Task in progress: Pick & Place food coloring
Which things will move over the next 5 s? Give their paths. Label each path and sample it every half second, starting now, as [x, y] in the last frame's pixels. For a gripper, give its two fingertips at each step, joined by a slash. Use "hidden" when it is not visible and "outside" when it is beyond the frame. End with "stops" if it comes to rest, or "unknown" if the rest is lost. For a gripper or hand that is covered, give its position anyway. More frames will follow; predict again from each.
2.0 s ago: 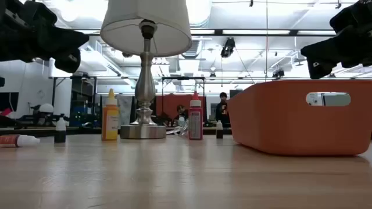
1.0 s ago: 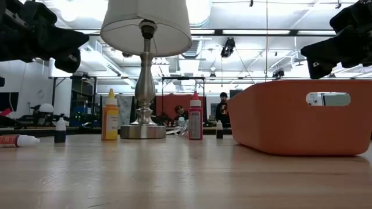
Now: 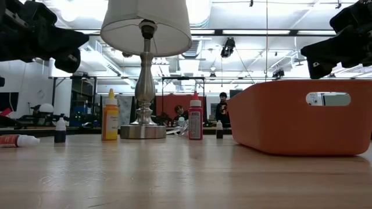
robot's left gripper: [86, 39]/[86, 39] [86, 39]/[86, 39] [86, 39]/[86, 39] [86, 39]/[86, 39] [87, 36]/[87, 36] [86, 32]/[86, 32] outside outside outside outside outside

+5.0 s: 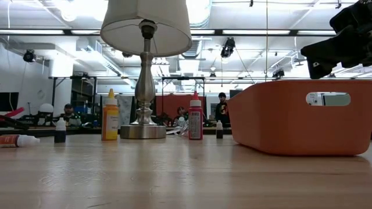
robot's left gripper: outside outside outside outside [51, 29]/[48, 25] [49, 65]/[46, 63] [34, 91]/[30, 89] [16, 111]/[9, 110] [10, 128]/[1, 130] [9, 131]/[1, 132] [2, 132]/[1, 132]

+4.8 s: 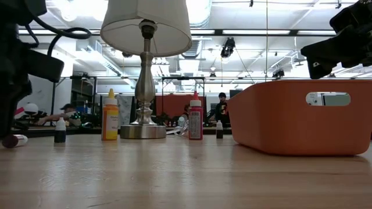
red food coloring bottle with white cap: [15, 141] [15, 141] [16, 141] [17, 141] [17, 140] [17, 140] [33, 126] [59, 75] [87, 15] hidden hidden
robot's left gripper: [7, 132]/[2, 132] [4, 132]/[10, 131] [15, 133]/[29, 130] [16, 142]/[31, 139] [17, 145]/[29, 142] [19, 146]/[25, 145] [35, 130]/[38, 129] [59, 81]/[59, 79] [89, 18]/[87, 14] outside outside

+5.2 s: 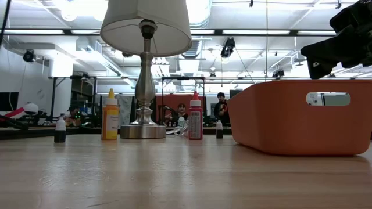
robot's right gripper: [302, 51]/[301, 52] [302, 51]/[301, 52] [302, 51]/[301, 52] [302, 52]/[301, 52] [301, 49]/[301, 49] [303, 0]/[302, 1] outside outside outside outside outside

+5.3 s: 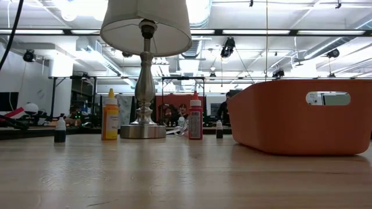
red food coloring bottle with white cap: hidden hidden hidden hidden hidden hidden hidden hidden hidden [270, 52] [273, 76]
robot's right gripper: outside outside outside outside outside outside outside outside [262, 9]/[259, 13] [274, 58]/[271, 60] [276, 91]/[273, 92]

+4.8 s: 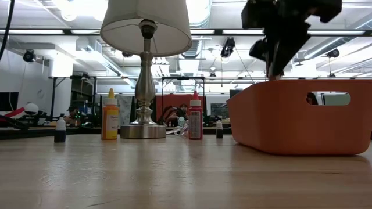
robot's right gripper: [273, 77]/[271, 79] [280, 104]/[277, 105] [281, 114]/[278, 114] [280, 120]/[277, 120] [284, 126]/[280, 126] [282, 113]/[274, 114] [256, 54]/[250, 60] outside/[246, 9] outside outside outside

